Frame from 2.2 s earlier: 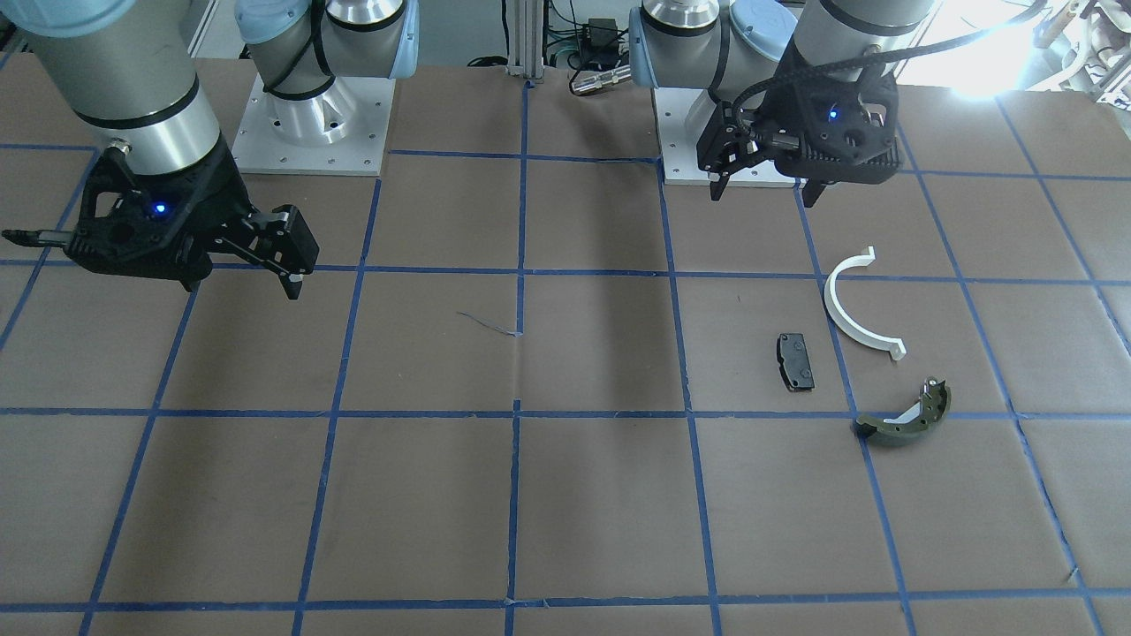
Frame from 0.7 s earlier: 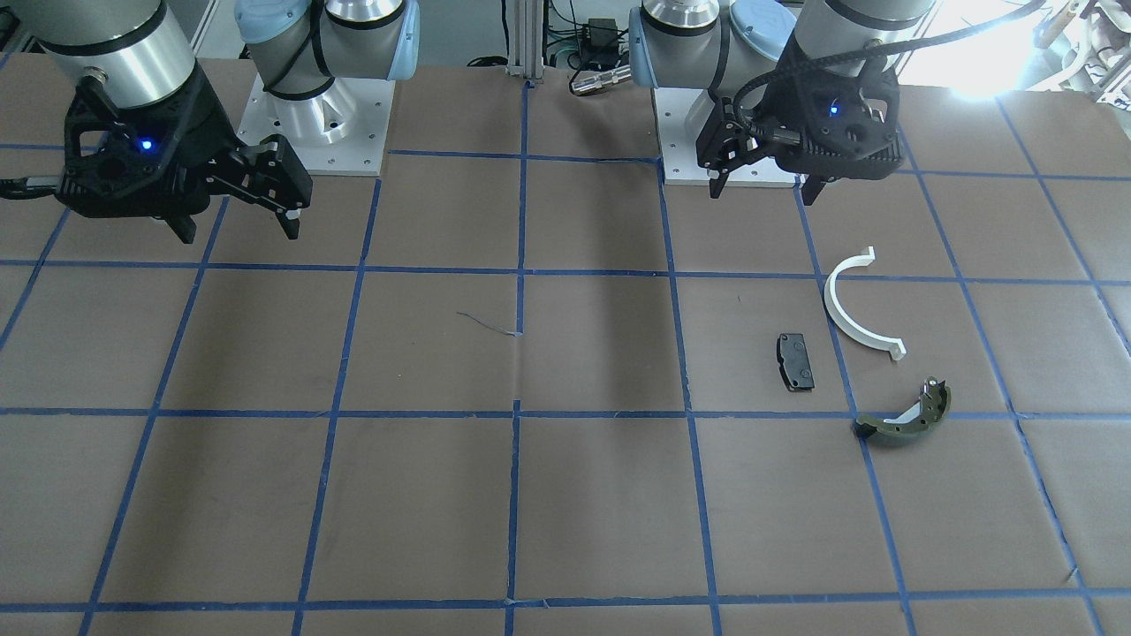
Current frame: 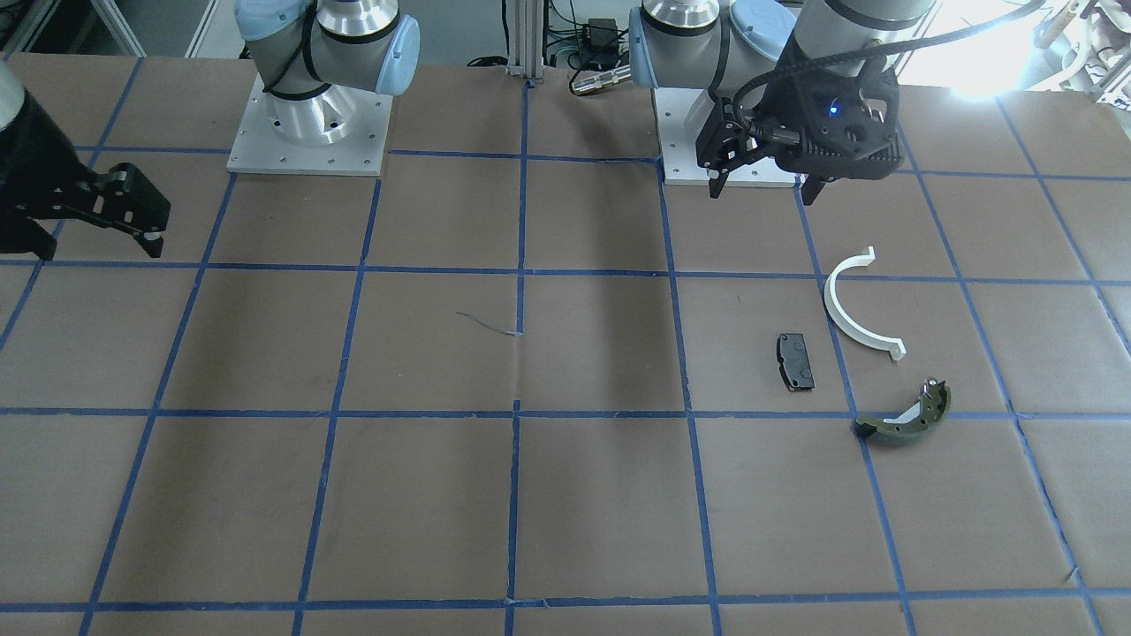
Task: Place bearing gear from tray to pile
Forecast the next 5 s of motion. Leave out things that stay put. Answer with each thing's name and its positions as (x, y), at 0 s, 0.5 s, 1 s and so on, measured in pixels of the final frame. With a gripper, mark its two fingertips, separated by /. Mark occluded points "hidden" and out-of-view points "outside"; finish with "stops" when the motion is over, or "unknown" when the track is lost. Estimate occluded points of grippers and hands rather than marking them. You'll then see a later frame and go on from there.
robot's right gripper: (155, 249)/(57, 251) (12, 268)/outside outside outside outside outside outside outside outside (0, 363)/outside (178, 363)/(157, 362)

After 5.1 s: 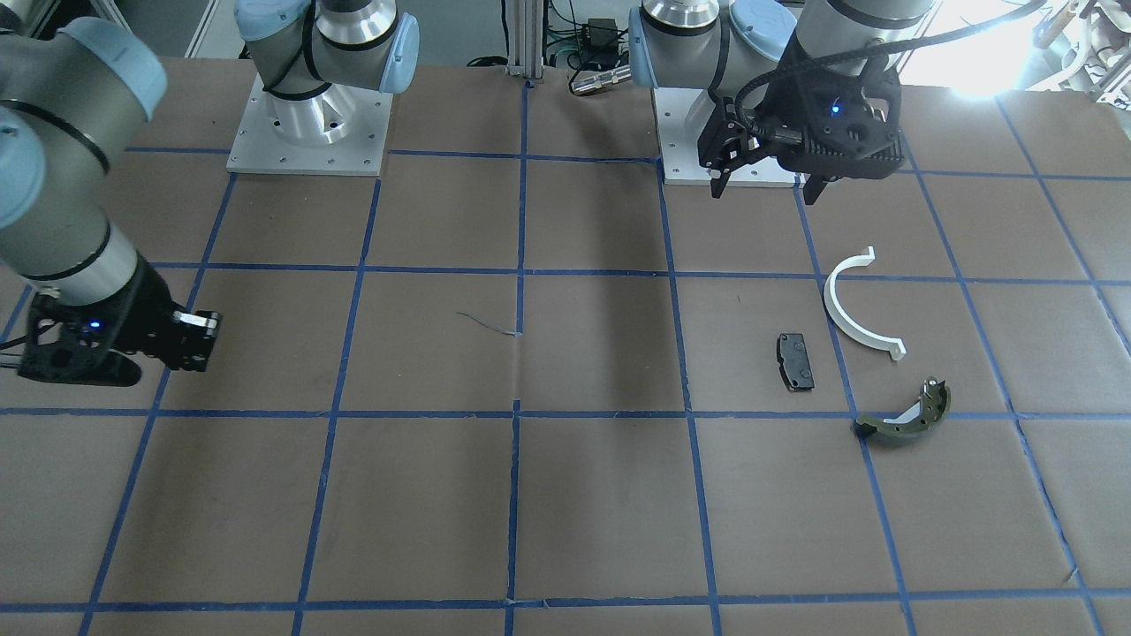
robot's left gripper: (801, 200)/(717, 194) (802, 200)/(717, 194) (802, 200)/(718, 194) (802, 200)/(718, 195) (801, 232)/(718, 228) (751, 330)/(677, 328) (647, 363)/(579, 355) (588, 373)/(525, 363) (562, 378)/(502, 371) (557, 375)/(502, 371) (538, 377)/(521, 376)
robot's right gripper: (205, 361)/(184, 360) (394, 344)/(375, 343) (490, 349)/(473, 348) (528, 362)/(512, 360) (541, 367)/(502, 361) (450, 382)/(380, 384) (218, 378)/(138, 386) (50, 353)/outside outside outside outside

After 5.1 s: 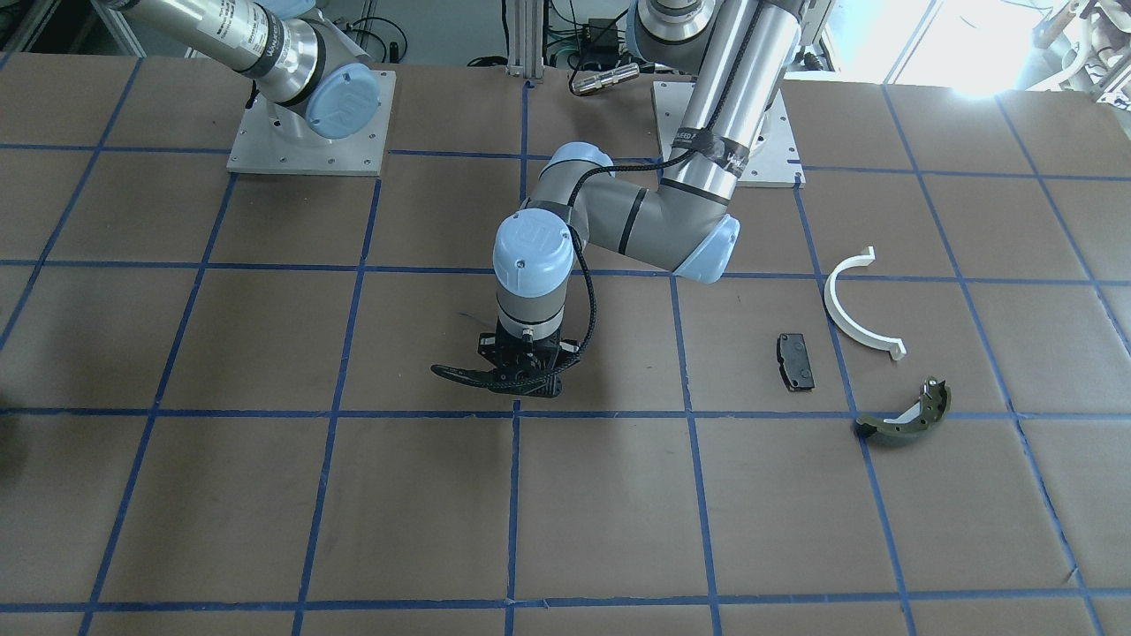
robot's left gripper: (538, 377)/(521, 376) (574, 392)/(559, 390) (702, 394)/(685, 391) (821, 382)/(805, 378) (854, 370)/(839, 368) (858, 375)/(830, 370) (874, 381)/(812, 370) (829, 401)/(765, 391) (815, 403)/(747, 396) (833, 333)/(758, 324) (835, 252)/(754, 243)
robot's right gripper: outside outside outside outside outside outside outside (139, 432)/(118, 431) (371, 407)/(352, 403) (536, 363)/(520, 359) (564, 359)/(548, 355)

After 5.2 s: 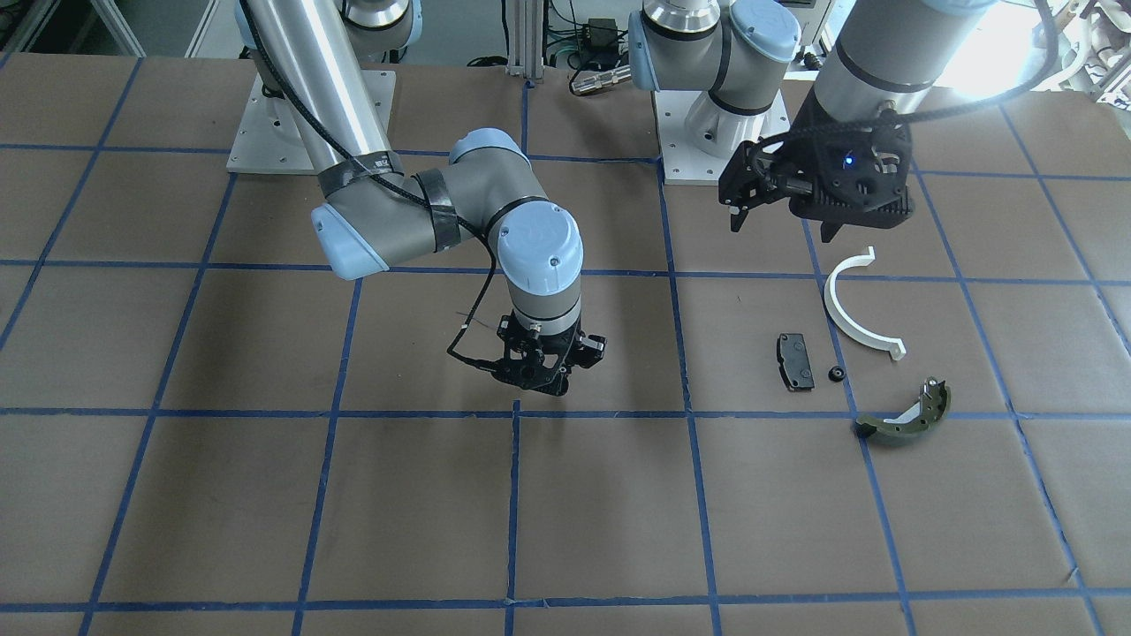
robot's left gripper: (818, 236)/(736, 226) (802, 216)/(720, 205) (779, 240)/(700, 231) (689, 294)/(616, 286) (625, 353)/(559, 348) (597, 372)/(537, 368) (587, 374)/(537, 370) (569, 375)/(554, 374) (616, 390)/(599, 388) (732, 394)/(715, 391) (813, 383)/(797, 379)
robot's right gripper: (563, 365)/(541, 359) (478, 389)/(410, 380) (322, 310)/(238, 300) (331, 169)/(239, 161) (348, 200)/(255, 196) (351, 253)/(259, 249) (356, 269)/(266, 266) stops

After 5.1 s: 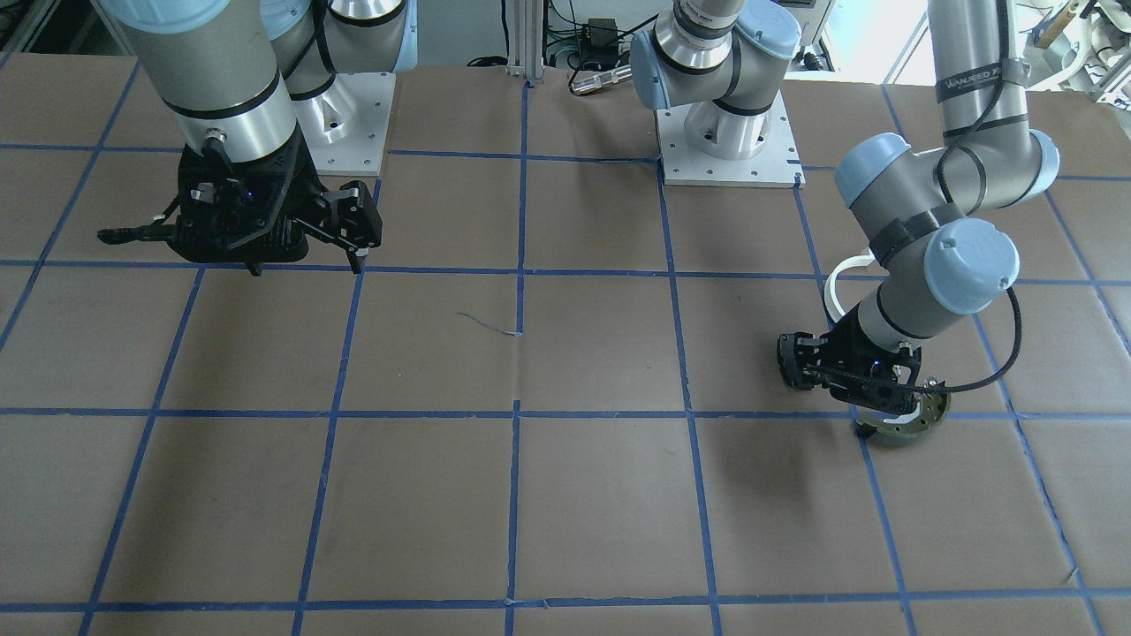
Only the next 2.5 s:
robot's left gripper: (819, 380)/(803, 376) (835, 351)/(820, 348) (839, 349)/(825, 347) (857, 352)/(814, 345) (893, 338)/(825, 328) (823, 271)/(741, 268)

